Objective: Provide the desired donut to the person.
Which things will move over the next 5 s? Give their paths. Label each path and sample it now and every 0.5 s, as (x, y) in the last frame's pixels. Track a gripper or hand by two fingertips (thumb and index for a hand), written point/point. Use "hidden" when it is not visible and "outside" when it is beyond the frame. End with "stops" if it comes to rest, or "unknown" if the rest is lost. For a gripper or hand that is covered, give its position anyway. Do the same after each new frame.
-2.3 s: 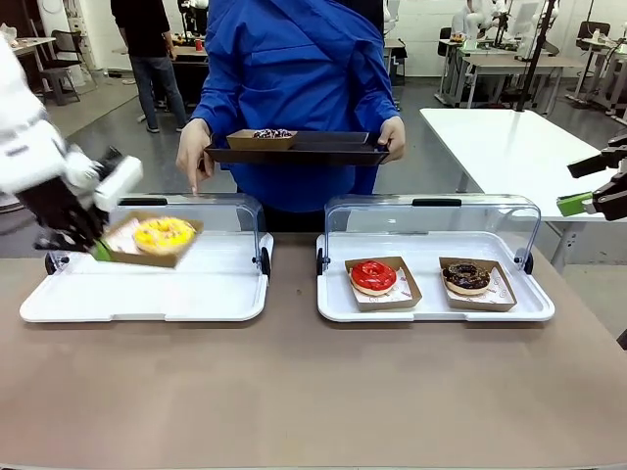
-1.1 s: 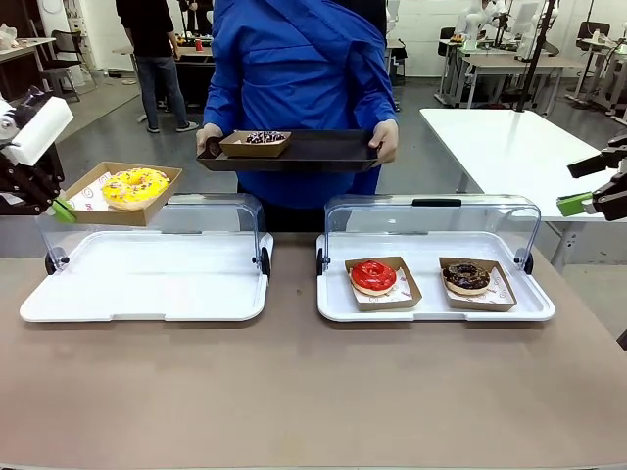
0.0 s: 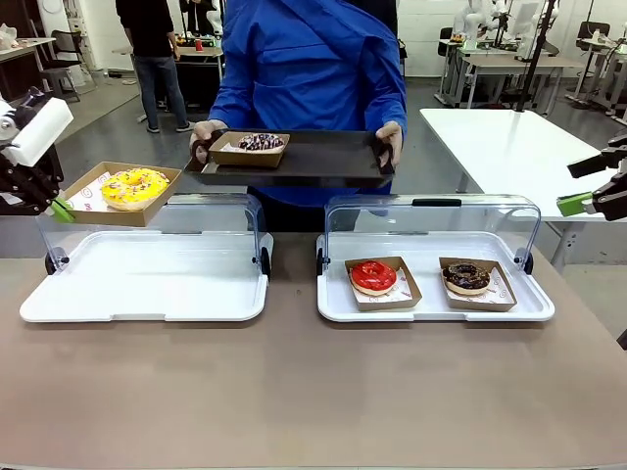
yellow donut in paper box: (121, 194) (121, 194) (121, 194) (121, 194) (173, 169) (260, 126) (309, 147) (323, 164) (319, 172) stops
sprinkled chocolate donut in paper box: (250, 150) (248, 167) (248, 167) (240, 171) (237, 173) (236, 175) (236, 175) (235, 175) (235, 175) (234, 174) (231, 171)
black serving tray: (291, 159) (288, 178) (286, 179) (280, 181) (278, 182) (278, 184) (278, 184) (278, 184) (278, 184) (277, 183) (274, 180)
hand on the left: (197, 140)/(202, 162) (205, 151)/(200, 168) (206, 152)/(200, 169) (197, 157)/(192, 173) (193, 160)/(188, 175) (192, 163)/(187, 177) (192, 163)/(187, 177) (192, 163)/(187, 177) (191, 163)/(186, 178) (189, 161)/(186, 176) (186, 156)/(184, 174)
hand on the right: (378, 135)/(383, 164) (378, 154)/(384, 184) (379, 156)/(384, 186) (372, 159)/(378, 187) (370, 161)/(375, 187) (370, 163)/(375, 188) (374, 160)/(375, 188) (372, 159)/(375, 188) (371, 159)/(375, 188) (370, 156)/(374, 186) (365, 153)/(370, 184)
robot's left gripper: (70, 220)/(71, 219) (70, 220)/(71, 219) (70, 220)/(71, 219) (70, 220)/(71, 219) (84, 205)/(85, 204) (228, 145)/(228, 144) (290, 162)/(291, 161) (297, 177)/(297, 176) (287, 188)/(294, 167) stops

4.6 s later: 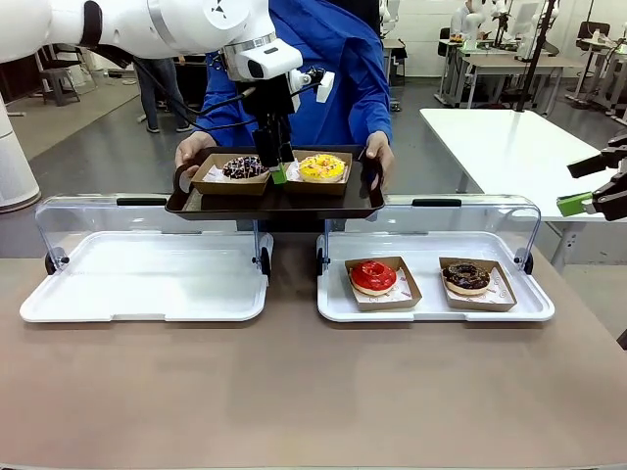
yellow donut in paper box: (317, 172) (315, 169) (338, 156) (361, 142) (420, 133) (473, 136) (496, 155) (514, 160) (520, 162) stops
sprinkled chocolate donut in paper box: (233, 173) (230, 170) (265, 159) (299, 147) (381, 147) (477, 153) (514, 174) (539, 180) (548, 181) stops
black serving tray: (276, 182) (273, 179) (300, 167) (328, 154) (399, 149) (482, 151) (511, 170) (530, 175) (536, 175) stops
hand on the left: (188, 161)/(186, 175) (185, 155)/(183, 174) (215, 146)/(216, 170) (245, 137)/(248, 166) (341, 142)/(358, 168) (451, 152)/(474, 174) (504, 170)/(521, 193) (537, 175)/(548, 197) (526, 177)/(536, 197) (452, 180)/(457, 193) (451, 177)/(460, 192)
hand on the right: (369, 156)/(373, 186) (364, 152)/(369, 183) (381, 140)/(388, 167) (397, 129)/(406, 151) (437, 118)/(451, 131) (461, 119)/(484, 126) (472, 135)/(489, 139) (490, 137)/(502, 143) (495, 139)/(506, 146) (488, 149)/(506, 148) (485, 150)/(504, 148)
robot's left gripper: (283, 183)/(290, 164) (284, 185)/(293, 164) (283, 185)/(293, 166) (283, 185)/(293, 166) (283, 185)/(293, 166) (283, 185)/(293, 166) (283, 185)/(293, 166) (234, 157)/(234, 137) (103, 214)/(89, 183) (56, 223)/(42, 196) (46, 193)/(23, 167)

